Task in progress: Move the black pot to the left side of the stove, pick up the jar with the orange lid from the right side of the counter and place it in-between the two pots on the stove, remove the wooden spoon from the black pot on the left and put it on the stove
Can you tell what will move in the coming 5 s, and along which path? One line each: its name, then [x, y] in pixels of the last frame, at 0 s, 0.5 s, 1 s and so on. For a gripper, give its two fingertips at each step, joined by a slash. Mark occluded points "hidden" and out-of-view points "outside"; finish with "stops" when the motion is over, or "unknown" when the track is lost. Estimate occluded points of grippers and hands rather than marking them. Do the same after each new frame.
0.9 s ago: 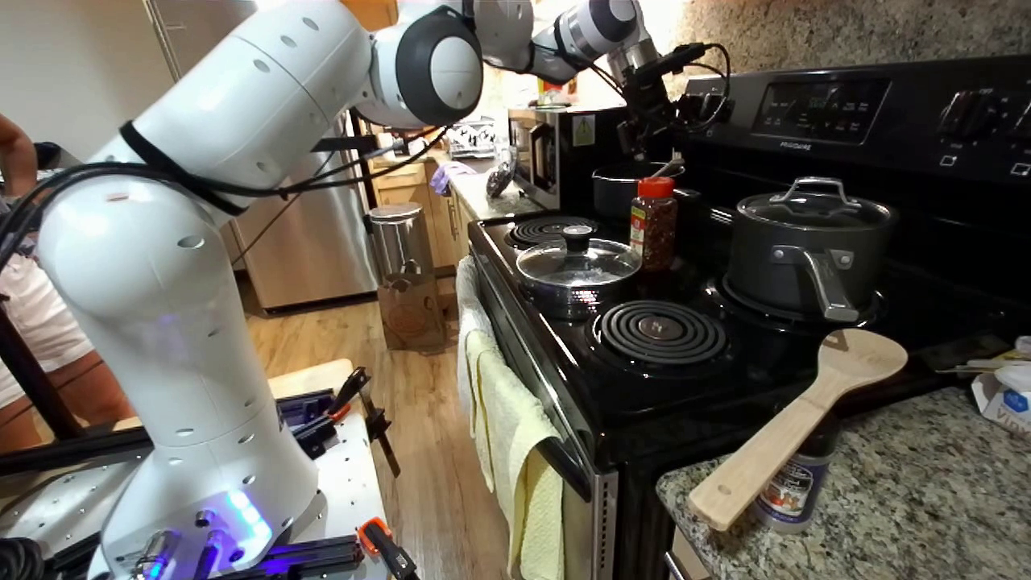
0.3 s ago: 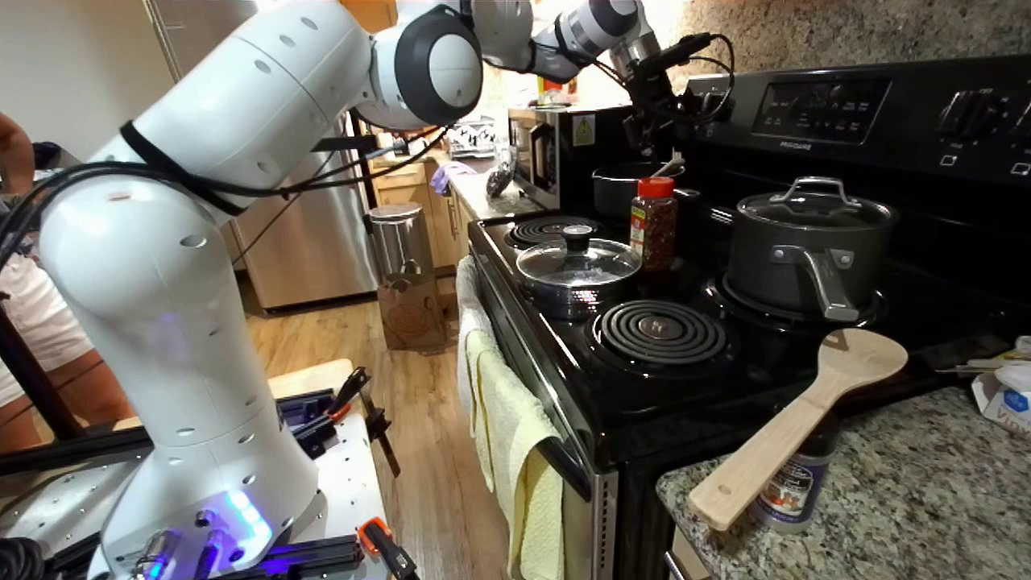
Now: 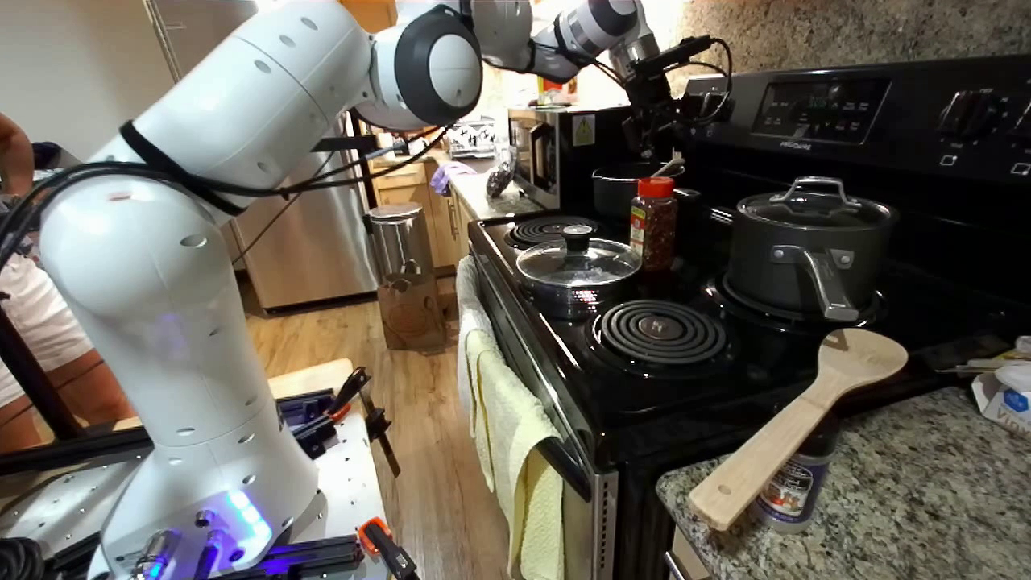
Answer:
wooden spoon: [649, 180] [649, 180] [646, 180] [667, 153] [688, 125] [716, 107] [744, 108] [748, 104] [770, 79] [783, 69] [801, 68]
gripper: [692, 150]/[659, 166] [683, 160]/[667, 168] [679, 162]/[668, 167] [699, 122]/[686, 128] [714, 90]/[699, 97] [769, 72]/[750, 82] [768, 97]/[747, 105] [766, 95]/[745, 103] [777, 58]/[753, 68] [791, 57]/[766, 68] [801, 57]/[776, 67]

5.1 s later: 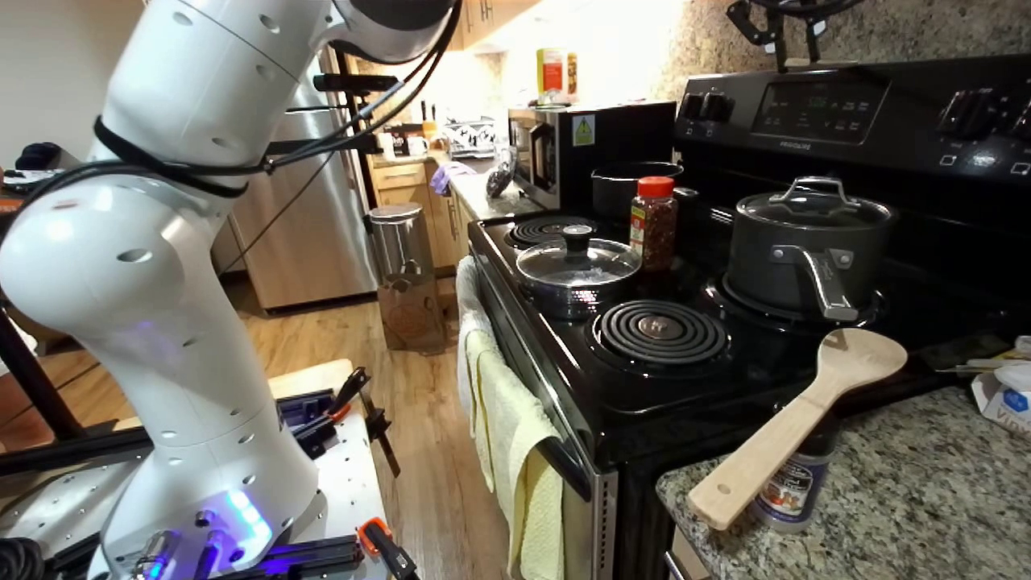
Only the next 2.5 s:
wooden spoon: [807, 68] [827, 113] [834, 121] [886, 140] [950, 292] [952, 299]
gripper: [814, 62]/[788, 72] [837, 125]/[811, 130] [843, 133]/[815, 137] [898, 87]/[862, 97] [853, 113]/[817, 120] [847, 114]/[812, 121]

